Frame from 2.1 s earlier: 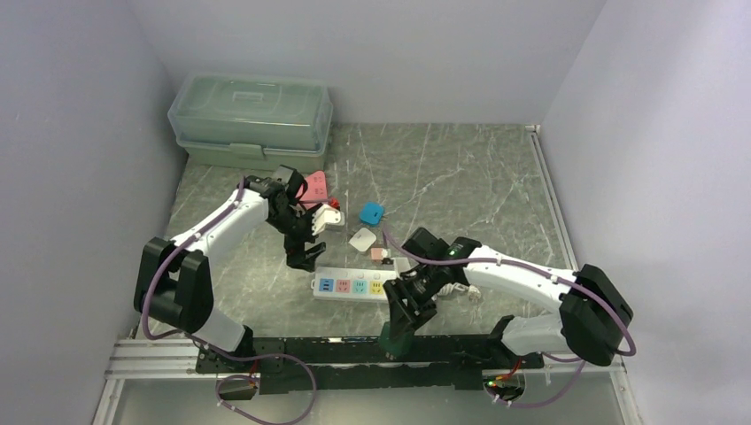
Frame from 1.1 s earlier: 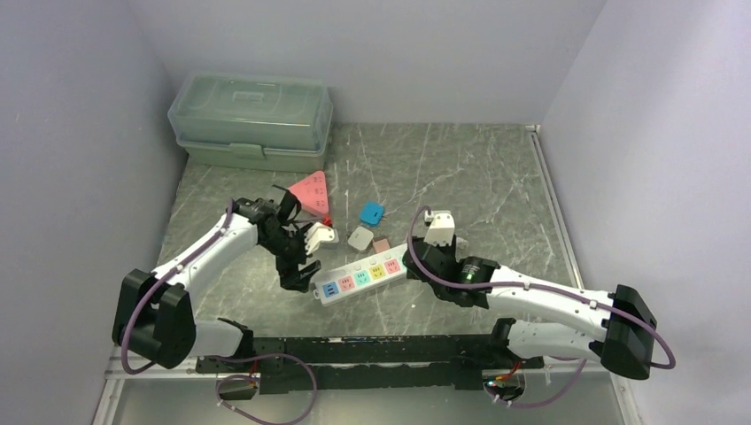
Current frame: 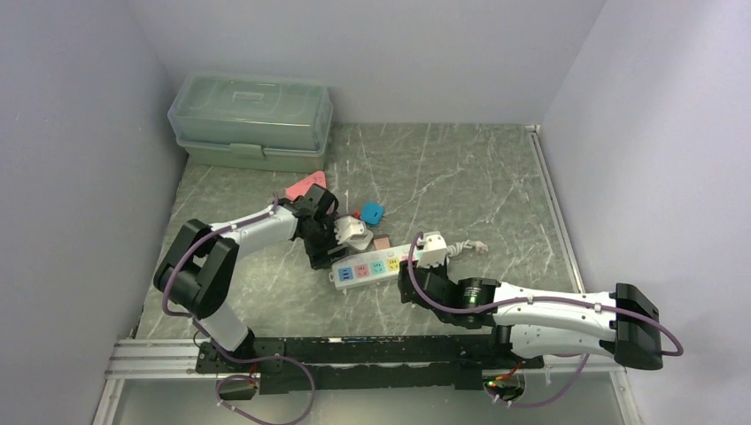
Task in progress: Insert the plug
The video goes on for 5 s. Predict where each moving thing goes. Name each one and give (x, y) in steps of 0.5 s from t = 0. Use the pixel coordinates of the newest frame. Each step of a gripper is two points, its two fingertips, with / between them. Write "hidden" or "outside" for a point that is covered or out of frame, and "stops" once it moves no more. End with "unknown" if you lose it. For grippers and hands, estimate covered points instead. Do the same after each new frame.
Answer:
robot's left gripper: (323, 244)/(328, 267) (314, 222)/(325, 252) (287, 209)/(310, 229) (277, 212)/(302, 230) stops
robot's right gripper: (402, 280)/(423, 275) (382, 270)/(404, 264) (359, 261)/(381, 254) (351, 258)/(372, 252) (354, 263)/(376, 256) stops

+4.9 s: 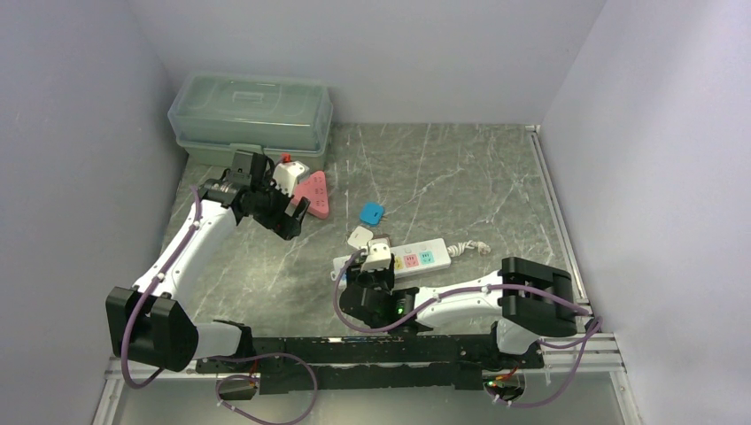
dark green cube plug: hidden hidden hidden (347, 243) (329, 228) (329, 223) (332, 221) (334, 221) (341, 227) (355, 240) (366, 252)
robot's left gripper: (274, 213)/(300, 232) (274, 213)/(300, 232) (274, 214)/(300, 232) (289, 199)/(308, 228) (311, 206)/(322, 245) (320, 202)/(330, 240) (322, 209)/(327, 235) (325, 212)/(328, 239) (324, 213)/(326, 240) (311, 216)/(323, 253) (277, 225)/(302, 246)
robot's right gripper: (353, 265)/(375, 261) (358, 267)/(379, 262) (356, 267)/(378, 261) (333, 235)/(356, 229) (322, 223)/(345, 218) (315, 219)/(337, 214) (317, 219)/(337, 215) (316, 216)/(342, 212) (316, 218)/(336, 214) (350, 238)/(371, 234) (357, 251)/(379, 247)

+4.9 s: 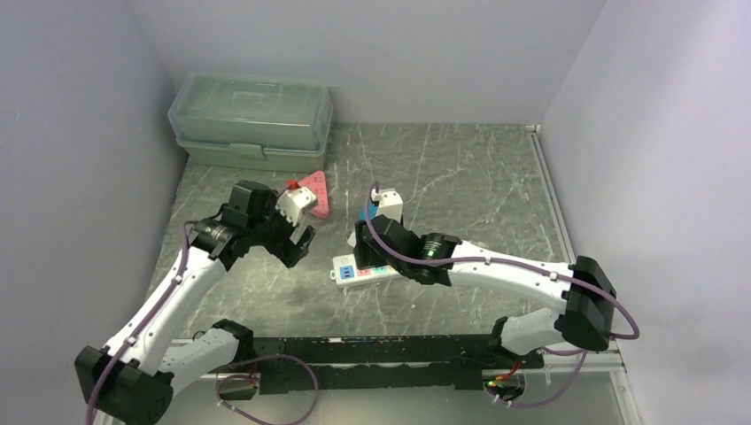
dark green cube plug: (366, 251) (364, 258) (363, 263) (362, 263) (361, 263) (360, 264) (359, 264) (359, 264) (359, 264) (358, 264) hidden
robot's left gripper: (283, 227)/(307, 251) (273, 218)/(299, 237) stops

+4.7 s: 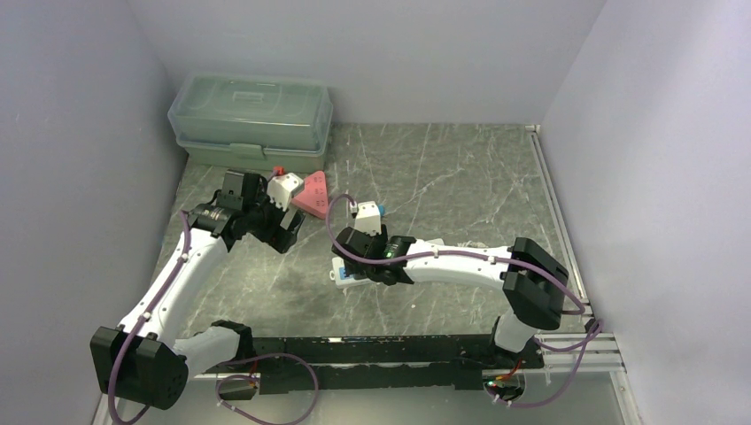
dark green cube plug: (358, 264) hidden hidden hidden hidden hidden (363, 281) stops
robot's left gripper: (269, 220)/(295, 240) (268, 219)/(295, 239) (268, 215)/(295, 236) (267, 214)/(294, 234) (266, 211)/(294, 231) (272, 206)/(298, 227) (292, 213)/(312, 230) (333, 238)/(346, 252) (350, 256)/(359, 271) (351, 267)/(359, 281) (354, 270)/(360, 282)
robot's right gripper: (352, 259)/(373, 255) (352, 259)/(373, 255) (351, 263)/(372, 258) (350, 270)/(371, 265) (348, 288)/(381, 277) (357, 291)/(389, 277) (365, 285)/(377, 279) (365, 275)/(373, 272) stops

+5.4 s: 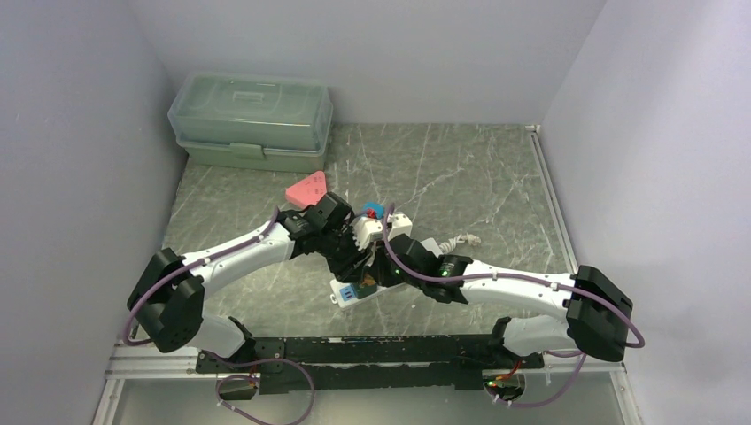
dark green cube plug: (363, 281) (363, 281) (363, 281) (363, 281) hidden (356, 261) stops
pink triangular socket block: (311, 194) hidden (311, 194) (311, 194) (311, 194) (311, 194) (311, 194) (313, 195) (318, 199) (336, 211) (336, 213)
robot's left gripper: (356, 270)/(361, 283) (334, 225)/(350, 251) (291, 200)/(314, 219) (277, 201)/(302, 217) (265, 194)/(292, 208) (263, 195)/(285, 211) (273, 187)/(289, 209) (283, 181)/(292, 202) (296, 196)/(299, 211) (311, 210)/(312, 215) (314, 211)/(314, 211)
robot's right gripper: (370, 272)/(374, 271) (380, 277)/(395, 272) (382, 314)/(382, 314) (357, 308)/(357, 308) (350, 283)/(350, 283) (334, 225)/(334, 225) (333, 186)/(358, 180) (310, 197)/(330, 196) (323, 184)/(343, 187) (332, 194)/(353, 197) (339, 202)/(351, 205)

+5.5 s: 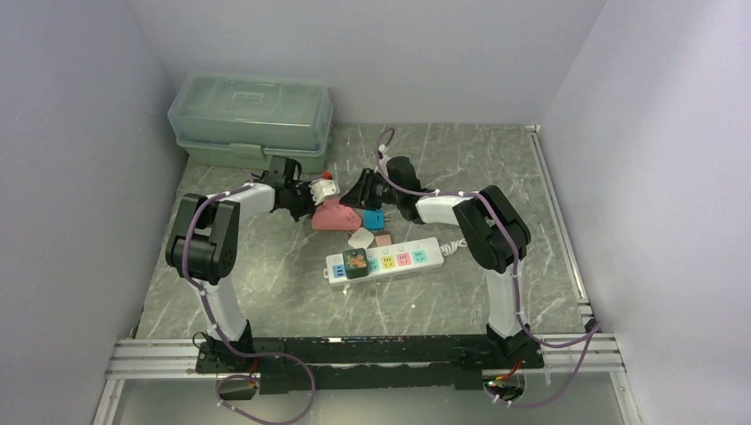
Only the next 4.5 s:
robot's left gripper: (314, 210)/(314, 211) (284, 174)/(292, 187) (313, 202)/(320, 215) (312, 215)/(320, 223) (313, 218)/(319, 223) (312, 220)/(317, 225) (312, 221)/(316, 227) (309, 223)/(314, 228) (302, 220)/(307, 225) (302, 220)/(307, 225)
robot's right gripper: (341, 201)/(345, 203) (359, 180)/(368, 180) (346, 199)/(364, 198) (341, 201)/(358, 200) (339, 204)/(356, 203) (336, 204)/(352, 204) (338, 206)/(346, 207) (339, 202)/(344, 204) (324, 214)/(330, 214) (326, 219)/(342, 216)

